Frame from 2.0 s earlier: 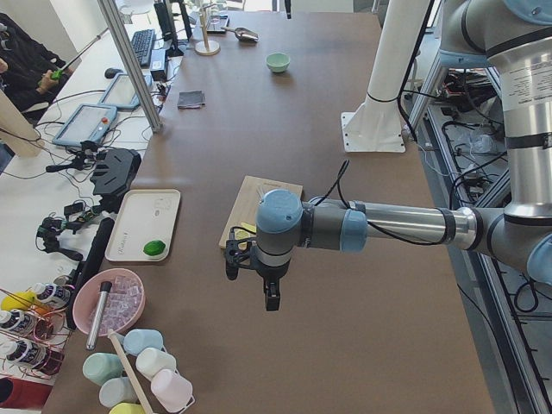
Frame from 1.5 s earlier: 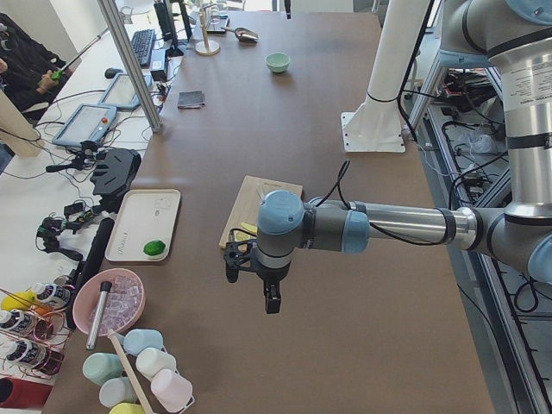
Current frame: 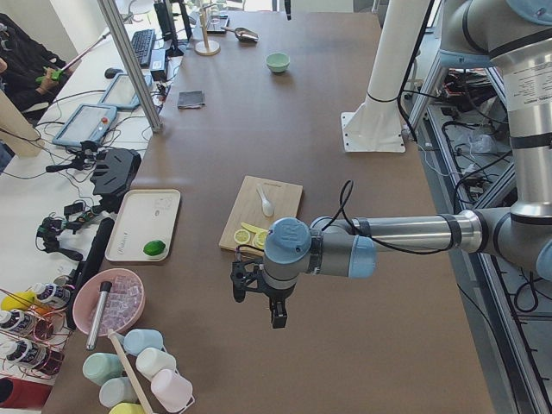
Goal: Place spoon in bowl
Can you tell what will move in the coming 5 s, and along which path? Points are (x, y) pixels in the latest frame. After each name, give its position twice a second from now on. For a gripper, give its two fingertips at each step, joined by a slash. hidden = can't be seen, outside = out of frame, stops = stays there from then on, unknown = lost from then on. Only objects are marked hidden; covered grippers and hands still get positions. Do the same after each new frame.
robot's right gripper: (291, 22)/(291, 15) (289, 20)/(289, 14) (287, 19)/(287, 13) (281, 20)/(281, 13) (277, 24)/(277, 17) (271, 36)/(272, 30) (273, 51)/(274, 44) (280, 60)/(280, 53) (281, 62)/(282, 55) stops

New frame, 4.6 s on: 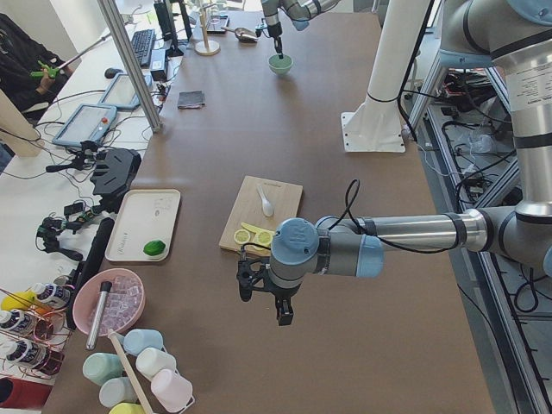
green bowl: (280, 64) (278, 74) (276, 84) (278, 95) (282, 105) (284, 114) (285, 119) (284, 122) stops
robot's left gripper: (280, 317)/(276, 284) (279, 318)/(275, 285) (279, 314)/(275, 280) (273, 287)/(274, 257) (267, 254)/(270, 227) (265, 226)/(269, 202) (267, 216)/(270, 193) (271, 207)/(275, 185) (277, 196)/(284, 178) (267, 201)/(281, 185) (260, 205)/(278, 194)
robot's right gripper: (283, 60)/(283, 60) (282, 60)/(283, 60) (279, 77)/(279, 77) (283, 93)/(283, 93) (287, 103)/(287, 102) (291, 110)/(291, 110) (287, 118)/(288, 118) (285, 120)/(287, 117) (276, 111)/(282, 104) (273, 104)/(278, 98) (270, 101)/(276, 95)

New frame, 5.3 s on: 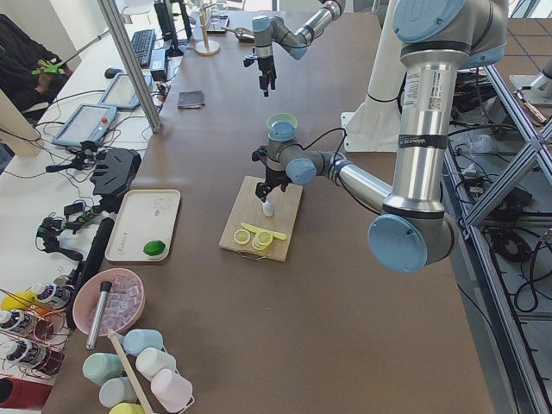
robot's left gripper: (264, 201)/(282, 192) (265, 198)/(284, 190) (265, 201)/(284, 193) (261, 204)/(281, 196) (254, 205)/(273, 198) (256, 209)/(273, 201) (262, 206)/(273, 200) (263, 206)/(274, 201) (262, 206)/(275, 200) (263, 207)/(274, 202) (266, 200)/(273, 196)
robot's right gripper: (268, 98)/(274, 91) (259, 82)/(263, 74) (267, 64)/(265, 55) (270, 61)/(267, 52) (270, 59)/(267, 50) stops

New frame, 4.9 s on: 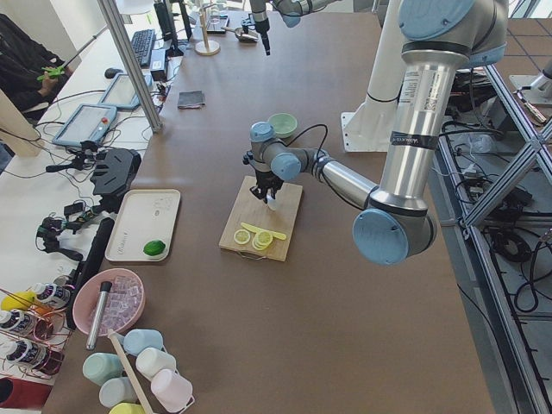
white spoon: (269, 198) (272, 178) (275, 158) (278, 144) hidden hidden hidden (279, 125) stops
robot's left gripper: (266, 202)/(272, 199) (266, 181)/(272, 178) (272, 162)/(277, 157) (281, 145)/(284, 139) (281, 125)/(283, 119) (279, 119)/(281, 113) (280, 120)/(282, 114) (280, 126)/(285, 108) (276, 130)/(281, 112) (243, 156)/(251, 137) (223, 222)/(236, 201)
robot's right gripper: (270, 57)/(267, 48) (269, 52)/(267, 43) (274, 43)/(272, 34) (279, 37)/(277, 29) (280, 36)/(278, 27) (281, 35)/(279, 27) (281, 35)/(279, 26) (281, 35)/(279, 27) (282, 35)/(280, 27) (282, 34)/(281, 26) (287, 32)/(285, 24)

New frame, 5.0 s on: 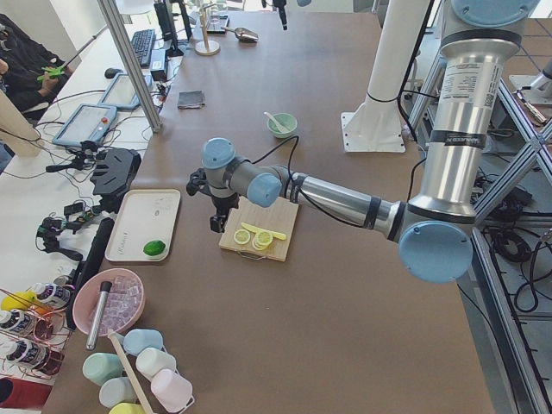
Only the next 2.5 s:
robot's left gripper: (223, 230)/(236, 209) (237, 307)/(246, 278) (245, 338)/(248, 304) (245, 326)/(245, 292) (251, 323)/(249, 290) (255, 323)/(253, 290)
robot's right gripper: (287, 32)/(285, 24) (295, 28)/(292, 20) (298, 25)/(297, 19) (298, 25)/(298, 19) (298, 26)/(298, 19) (291, 16)/(291, 9)

